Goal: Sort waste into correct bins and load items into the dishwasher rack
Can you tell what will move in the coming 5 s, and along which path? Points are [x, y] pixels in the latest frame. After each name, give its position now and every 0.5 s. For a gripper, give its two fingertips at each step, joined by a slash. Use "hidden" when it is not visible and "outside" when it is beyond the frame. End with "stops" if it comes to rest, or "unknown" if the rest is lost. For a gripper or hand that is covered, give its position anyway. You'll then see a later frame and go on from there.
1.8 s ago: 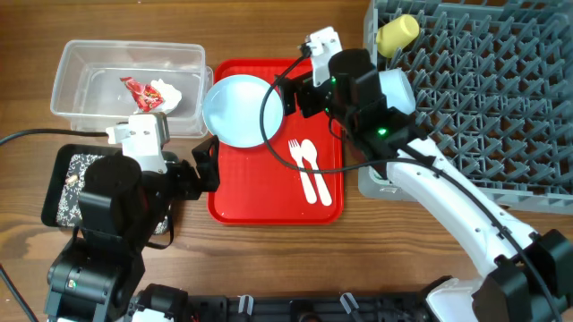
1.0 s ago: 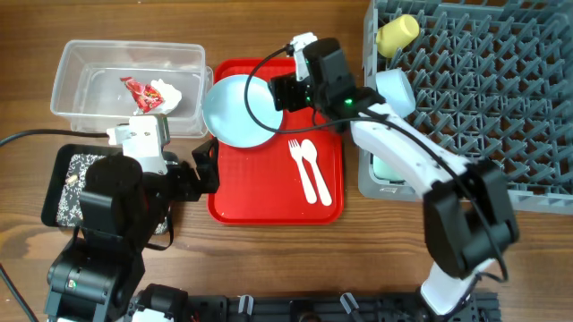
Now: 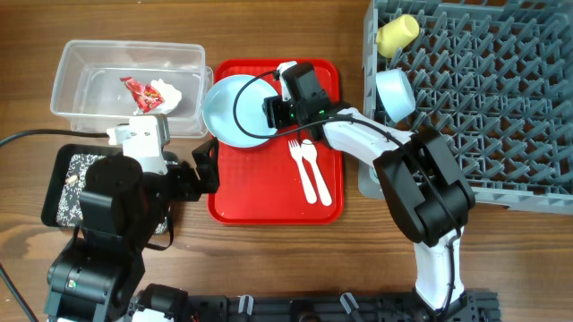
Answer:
light blue plate: [241, 111] [240, 113] [239, 114] [258, 95] [362, 42] [463, 30] [479, 42] [462, 40] [444, 38] [438, 41] [443, 42]
robot's right gripper: [265, 107]/[287, 101] [267, 108]/[286, 104] [276, 105]/[276, 105] [297, 89]/[297, 89] [400, 30]/[400, 30] [505, 15]/[506, 15] [498, 22]/[499, 22] [483, 5]/[483, 5] [463, 10]/[463, 10] [453, 19]/[461, 14] [463, 6]/[492, 6]

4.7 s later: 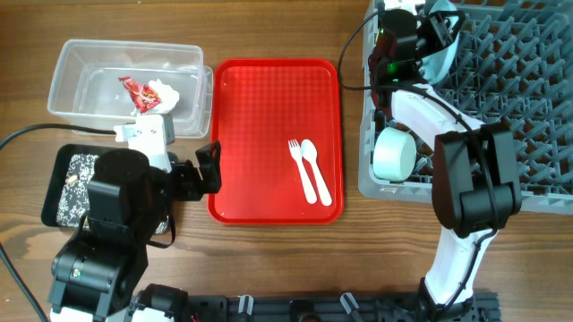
white plastic spoon: [315, 169] [315, 169] [315, 169] [315, 169] [315, 169] [315, 169] [315, 169] [315, 169] [318, 168] [319, 166] [322, 128]
robot's right gripper: [450, 21]/[465, 13] outside/[511, 11] [458, 11]/[496, 17] [404, 72]/[460, 49] [316, 152]/[360, 133] [305, 166]/[329, 156] [306, 170]/[325, 162] [311, 169]/[325, 163] [316, 165]/[320, 163] [317, 166]/[321, 164] [310, 122]/[313, 120]

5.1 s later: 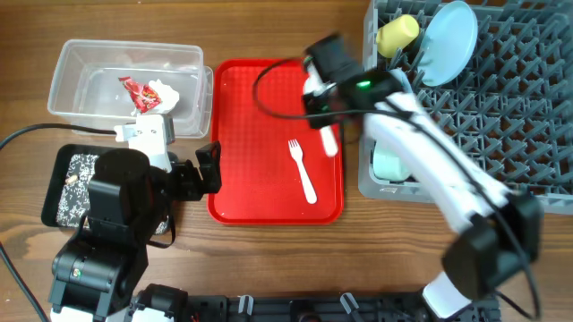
white plastic spoon: [322, 119] [412, 105] [436, 124] [437, 138] [429, 146] stops
robot's right gripper: [320, 107]/[324, 106] [428, 90]/[433, 90] [444, 114]/[448, 115] [432, 131]/[436, 131] [429, 128]/[447, 128] [422, 101]/[440, 101] [340, 112]/[356, 106] [298, 148]/[311, 142] [296, 160]/[309, 153] [293, 163]/[311, 153] [289, 167]/[308, 155]

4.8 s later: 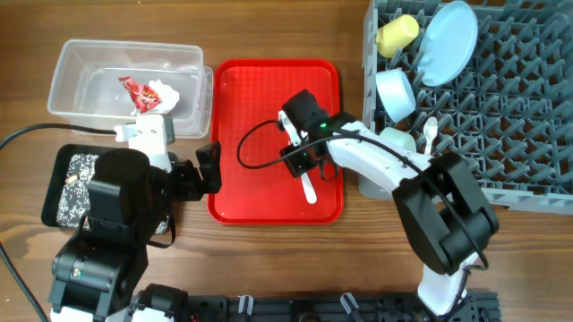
white plastic fork: [302, 171] [302, 171] [302, 167] [304, 157] [322, 124] [383, 123] [443, 123] [438, 134] [434, 156] stops
robot's right gripper: [290, 166]/[311, 154] [292, 166]/[305, 157] [299, 161]/[304, 158] [297, 154]/[298, 153] [323, 112]/[324, 111] [432, 101]/[433, 101] [445, 112]/[446, 112] [433, 122]/[445, 122] [445, 121]/[466, 123] [414, 185]/[461, 188] [424, 175]/[454, 198]

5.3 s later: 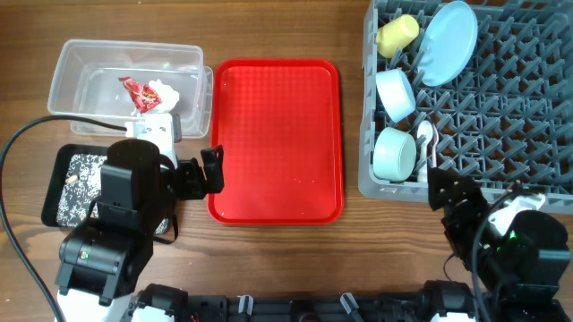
robot's left gripper: [170, 151]/[220, 149] [139, 161]/[191, 159] [152, 185]/[198, 184] [161, 189]/[205, 189] stops
robot's right gripper: [431, 171]/[446, 204] [454, 167]/[423, 210] [456, 168]/[421, 209] [456, 168]/[421, 209] [456, 168]/[421, 209] [459, 203]/[433, 245] [477, 148]/[490, 185] [456, 154]/[487, 179] [421, 159]/[468, 166] [401, 165]/[453, 160] [400, 166]/[452, 160]

